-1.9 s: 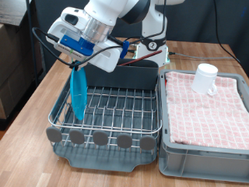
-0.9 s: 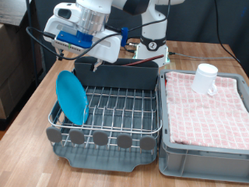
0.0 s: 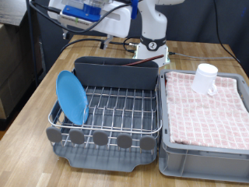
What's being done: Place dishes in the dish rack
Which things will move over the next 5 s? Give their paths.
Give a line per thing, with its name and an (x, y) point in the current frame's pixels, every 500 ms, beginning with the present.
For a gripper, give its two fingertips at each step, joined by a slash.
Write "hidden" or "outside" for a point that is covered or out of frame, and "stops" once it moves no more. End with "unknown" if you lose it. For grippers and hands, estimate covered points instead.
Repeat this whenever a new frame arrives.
gripper: (68, 41)/(98, 49) (106, 40)/(137, 46) (146, 39)/(177, 44) (167, 36)/(197, 41) (174, 37)/(204, 41) (193, 31)/(223, 35) (207, 30)/(234, 32) (217, 43)/(241, 44) (219, 64)/(241, 62) (218, 71)/(240, 68) (215, 84)/(236, 81)

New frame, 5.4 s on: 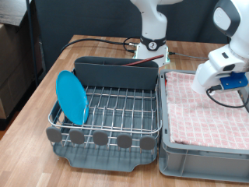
white mug: (205, 79) hidden hidden hidden hidden (216, 73) (213, 73) (206, 75) (194, 77) (180, 80) (175, 82)
gripper: (209, 91)/(230, 87) (203, 93)/(223, 89) (205, 93)/(217, 90) (210, 92)/(212, 91) (216, 90)/(217, 89) (222, 84)/(224, 84) (220, 83)/(222, 83) (213, 85)/(215, 85) (201, 87)/(203, 88) (187, 91)/(190, 91) (182, 93)/(185, 93)

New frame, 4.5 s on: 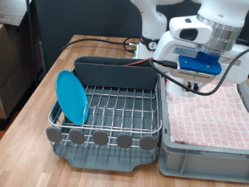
white mug: (180, 80) (175, 82) (165, 86) (157, 98) (150, 114) (145, 129) hidden hidden (147, 137) (149, 135) (147, 132)
gripper: (187, 91)/(190, 91) (182, 93)/(185, 93) (171, 97)/(174, 97) (165, 105)/(168, 106) (155, 125)/(158, 126) (150, 141)/(154, 141) (146, 150)/(149, 150) (146, 151)/(149, 152) (148, 150)/(151, 150) (152, 147)/(155, 147) (151, 145)/(154, 145)

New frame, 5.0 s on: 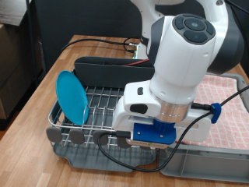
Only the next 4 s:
white mug: (147, 132) (145, 135) (144, 139) (145, 140) (146, 143) (146, 149) (147, 152) stops
gripper: (151, 145)/(154, 145) (147, 147)/(151, 148) (145, 151)/(148, 151) (146, 152)/(150, 152) (147, 155)/(151, 156) (148, 157)/(151, 157) (142, 155)/(159, 157) (138, 147)/(171, 149) (141, 123)/(178, 126)

